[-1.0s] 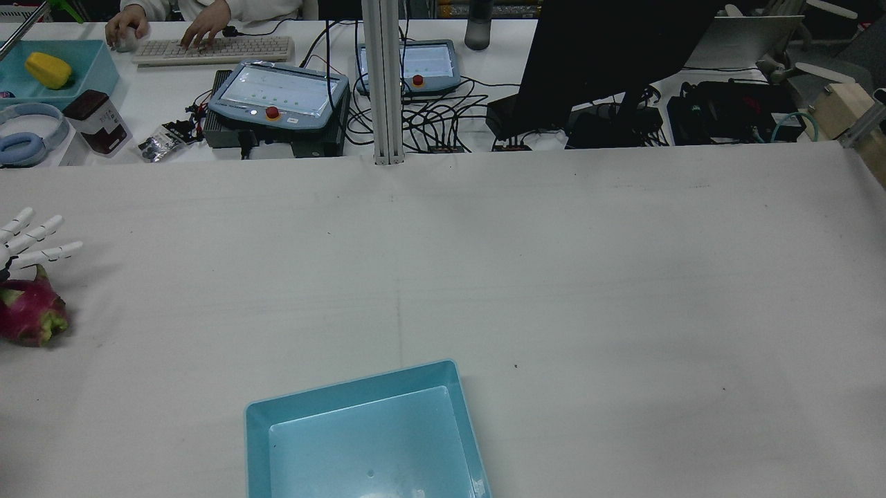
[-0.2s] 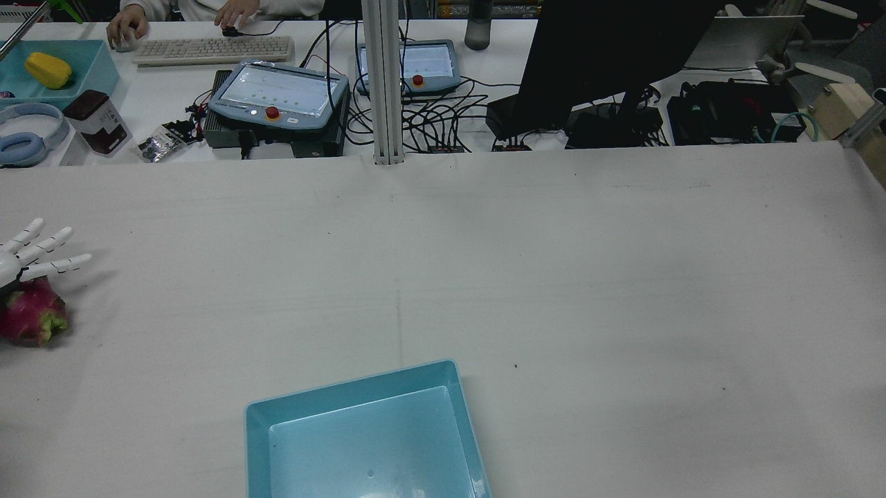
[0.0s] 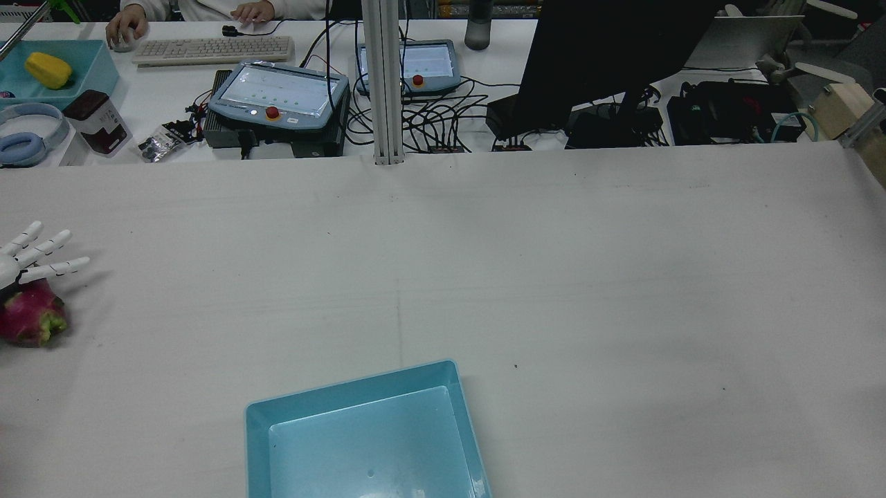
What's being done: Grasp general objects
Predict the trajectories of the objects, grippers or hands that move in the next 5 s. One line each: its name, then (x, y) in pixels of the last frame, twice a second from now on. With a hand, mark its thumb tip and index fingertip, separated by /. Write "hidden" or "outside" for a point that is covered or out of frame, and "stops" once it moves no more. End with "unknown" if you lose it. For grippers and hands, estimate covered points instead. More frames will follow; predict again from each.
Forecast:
pink dragon fruit: (29, 311) (29, 311) (19, 311) hidden hidden hidden (0, 163) (45, 193) (143, 221) (250, 267) (342, 312)
five-fingered robot hand: (0, 335)/(90, 260) (0, 335)/(69, 281) (0, 335)/(48, 292) outside outside outside outside (28, 289)/(111, 184) (100, 307)/(193, 203) (200, 352)/(297, 249) (286, 398)/(386, 291)

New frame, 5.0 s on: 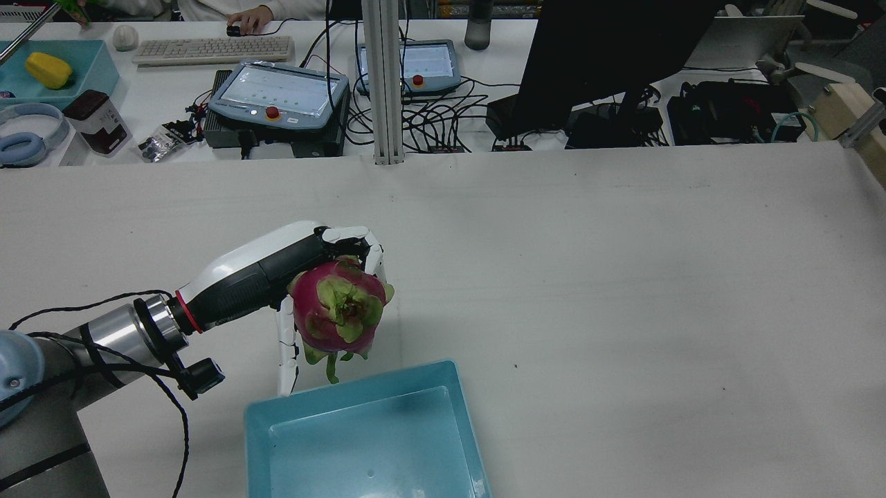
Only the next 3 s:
pink dragon fruit: (339, 310) (372, 334) (384, 352) (386, 354) (390, 352) (393, 432) (395, 484)
five-fingered robot hand: (284, 396)/(383, 289) (317, 424)/(419, 309) (325, 441)/(431, 317) (328, 443)/(444, 310) (330, 443)/(457, 283) (335, 439)/(462, 260) (338, 437)/(464, 248)

